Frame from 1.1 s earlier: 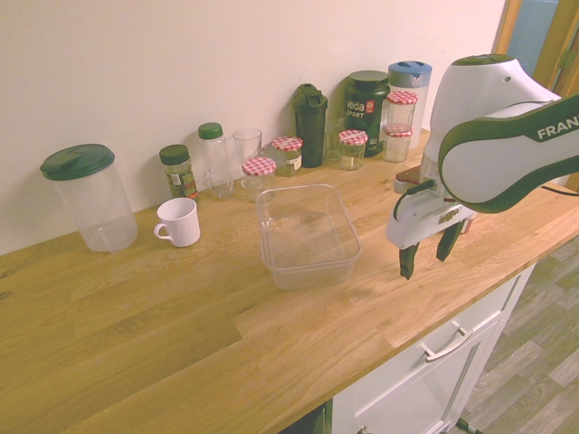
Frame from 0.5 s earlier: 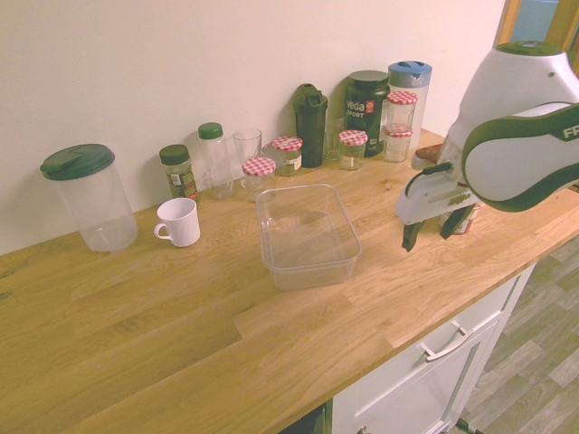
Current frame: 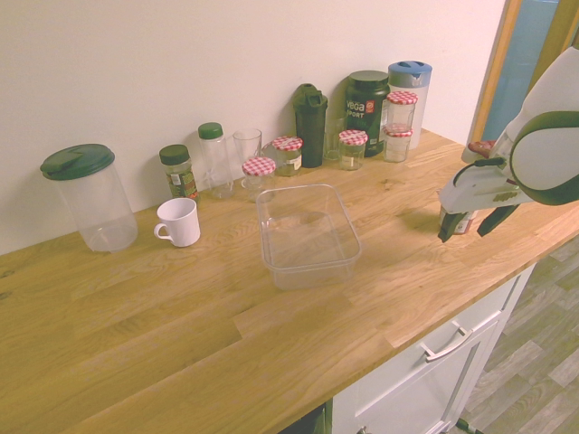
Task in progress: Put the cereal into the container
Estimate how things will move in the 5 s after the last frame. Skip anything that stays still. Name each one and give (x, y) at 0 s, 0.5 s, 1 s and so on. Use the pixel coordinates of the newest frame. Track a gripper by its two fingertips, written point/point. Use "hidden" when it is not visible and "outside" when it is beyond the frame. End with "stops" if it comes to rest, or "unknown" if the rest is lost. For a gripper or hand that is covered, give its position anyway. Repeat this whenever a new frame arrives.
small cereal cup: (459, 211) (459, 211) (459, 211) (459, 207) (455, 201) (452, 198) (451, 198) (448, 194) (426, 182) (381, 169) (329, 190)
robot gripper: (441, 241)/(480, 235) (460, 233)/(501, 228) (453, 224)/(491, 219) (446, 213)/(481, 207) (442, 211)/(475, 202) (438, 210)/(470, 201) (434, 210)/(465, 199) (431, 207)/(459, 195) (410, 196)/(437, 184) (362, 182)/(393, 170) (313, 206)/(341, 189)

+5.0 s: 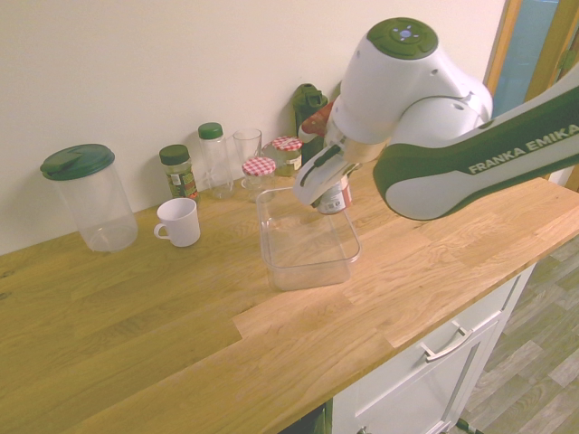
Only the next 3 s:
small cereal cup: (329, 190) (311, 199) (312, 209) (314, 219) (307, 227) (301, 232) (299, 233)
robot gripper: (313, 206)/(341, 189) (294, 216)/(324, 199) (296, 226)/(325, 208) (300, 236)/(327, 216) (297, 243)/(325, 222) (295, 246)/(325, 223) (297, 241)/(328, 219)

